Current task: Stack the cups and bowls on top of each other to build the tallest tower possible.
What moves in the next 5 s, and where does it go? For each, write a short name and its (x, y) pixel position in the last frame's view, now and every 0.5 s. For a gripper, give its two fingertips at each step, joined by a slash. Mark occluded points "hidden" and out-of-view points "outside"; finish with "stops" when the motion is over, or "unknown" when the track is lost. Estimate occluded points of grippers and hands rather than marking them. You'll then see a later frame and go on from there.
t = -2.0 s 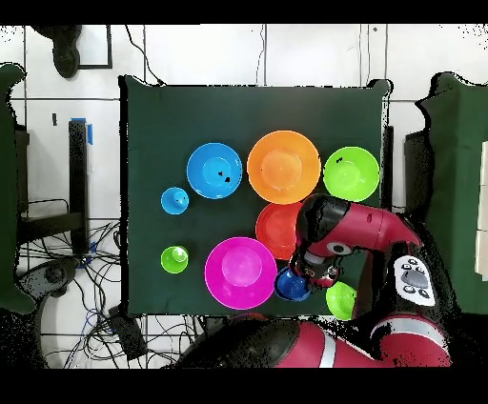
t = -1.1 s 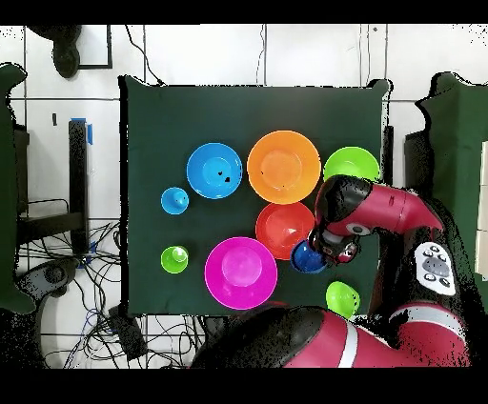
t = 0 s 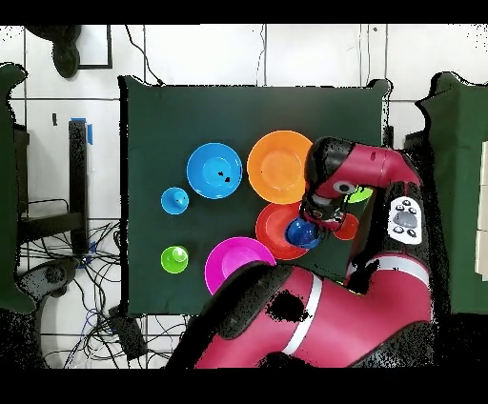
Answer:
red cup: (345, 227) (345, 227) (345, 227) (345, 227) (345, 227) (341, 229) (340, 229) (339, 227) (342, 223) (338, 219) (333, 215)
gripper: (320, 235)/(320, 235) (321, 226)/(323, 227) (317, 220)/(331, 225) (319, 214)/(333, 219) (323, 216)/(336, 223) (329, 224)/(329, 224) (329, 223)/(329, 223) (328, 217)/(329, 218) (323, 205)/(336, 212) (323, 203)/(335, 210) (326, 197)/(329, 198)

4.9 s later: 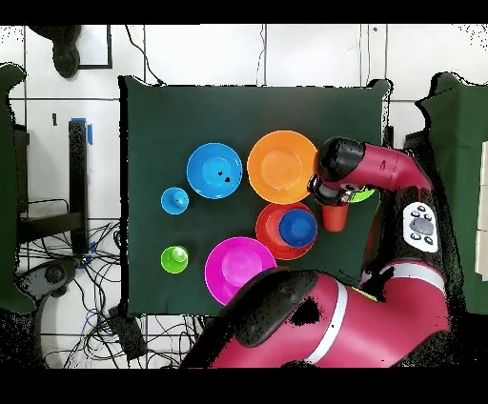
small dark blue bowl: (298, 228) (298, 231) (298, 230) (298, 229) (294, 234) (289, 235) stops
red cup: (334, 216) (328, 214) (324, 213) (324, 213) (320, 221) (316, 227) (315, 229) (315, 229) (317, 229) (320, 228) (322, 228)
red bowl: (286, 230) (286, 230) (286, 230) (286, 230) (282, 232) (277, 233) stops
large magenta bowl: (241, 273) (241, 273) (241, 273) (241, 273) (237, 276) (233, 279) stops
gripper: (324, 197)/(331, 200) (329, 195)/(329, 195) (328, 193)/(330, 194) (322, 191)/(335, 197) (314, 201)/(326, 209) (309, 210)/(317, 216) (315, 218)/(315, 218) (315, 218)/(315, 218) (311, 214)/(311, 214) (337, 193)/(337, 193) (355, 170)/(369, 172)

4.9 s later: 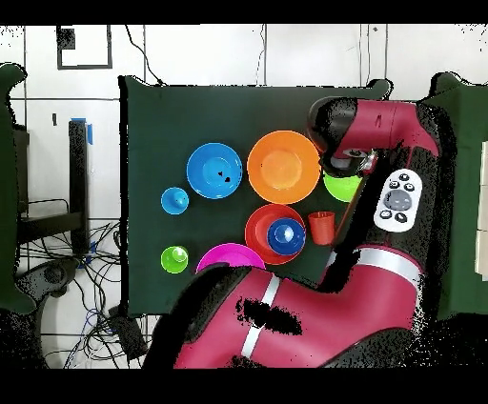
gripper: (357, 175)/(358, 175) (358, 170)/(374, 173) (362, 159)/(378, 163) (367, 133)/(382, 138) (365, 137)/(365, 137) (355, 132)/(355, 132) (345, 132)/(359, 137) (335, 135)/(349, 138) (322, 133)/(337, 135) (328, 131)/(344, 134) (338, 134)/(352, 139)

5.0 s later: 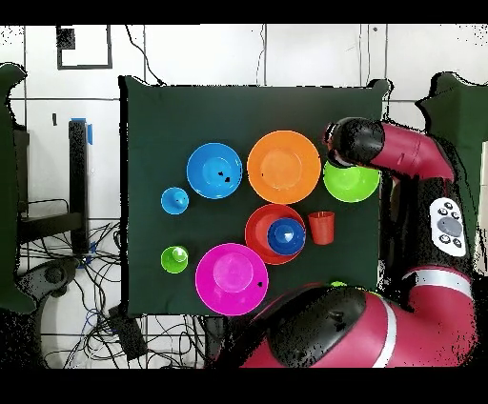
red bowl: (274, 234) (274, 234) (274, 238) (274, 244) stops
large orange bowl: (284, 167) (284, 167) (278, 172) (269, 182) (268, 183) (268, 183) (268, 183) (266, 184) (262, 185) stops
light blue bowl: (214, 171) (214, 171) (212, 171) (207, 171) (206, 171) (206, 171) (206, 171) (204, 171) (201, 170) stops
gripper: (337, 134)/(351, 139) (321, 135)/(335, 139) (310, 136)/(325, 139) (299, 162)/(314, 165) (302, 169)/(318, 172) (304, 167)/(319, 170) (306, 154)/(320, 158) (299, 160)/(313, 163) (297, 164)/(310, 167) (298, 165)/(311, 168) (306, 168)/(321, 171)

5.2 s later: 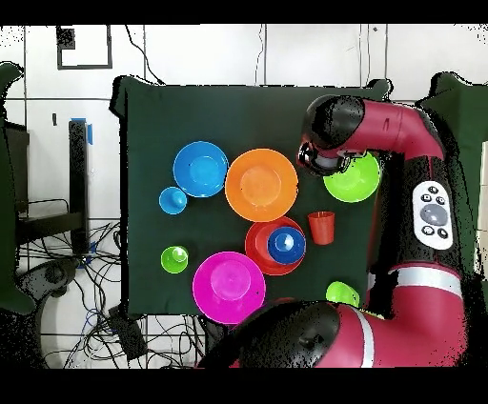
small dark blue bowl: (287, 245) (287, 245) (287, 245) (287, 245) (287, 245) (287, 245) (287, 245) (287, 245) (287, 245) (293, 258) (301, 271)
red bowl: (274, 245) (274, 245) (274, 245) (274, 245) (274, 245) (274, 245) (274, 245) (274, 245) (274, 245) (282, 258) (291, 269)
large orange bowl: (262, 185) (262, 185) (262, 185) (262, 185) (262, 185) (262, 185) (262, 185) (262, 185) (260, 185) (262, 200) (263, 216)
gripper: (313, 168)/(329, 171) (336, 165)/(352, 170) (354, 174)/(368, 180) (342, 182)/(356, 187) (334, 178)/(348, 182) (331, 176)/(346, 179) (321, 178)/(335, 181) (297, 187)/(310, 191) (273, 207)/(284, 211) (275, 230)/(288, 232) (296, 227)/(310, 227)

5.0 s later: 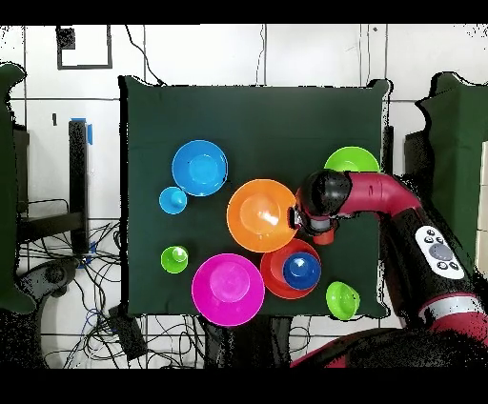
red cup: (322, 228) (330, 229) (338, 230) (339, 233) (342, 240) (336, 256) (332, 261) stops
large orange bowl: (263, 216) (284, 214) (294, 212) (298, 211) (304, 211) (305, 211) (305, 211) (305, 211) (305, 211) (305, 211) (312, 205)
medium lime green bowl: (352, 175) (352, 175) (352, 175) (352, 174) (354, 172) (355, 171) (355, 171) (355, 171) (355, 171) (355, 171) (362, 168)
gripper: (296, 227)/(310, 227) (318, 216)/(318, 216) (328, 217)/(328, 217) (330, 218)/(330, 218) (331, 219)/(331, 219) (337, 216)/(337, 216) (333, 196)/(350, 199) (332, 178)/(348, 181) (324, 187)/(339, 191) (326, 184)/(340, 188) (341, 185)/(355, 190)

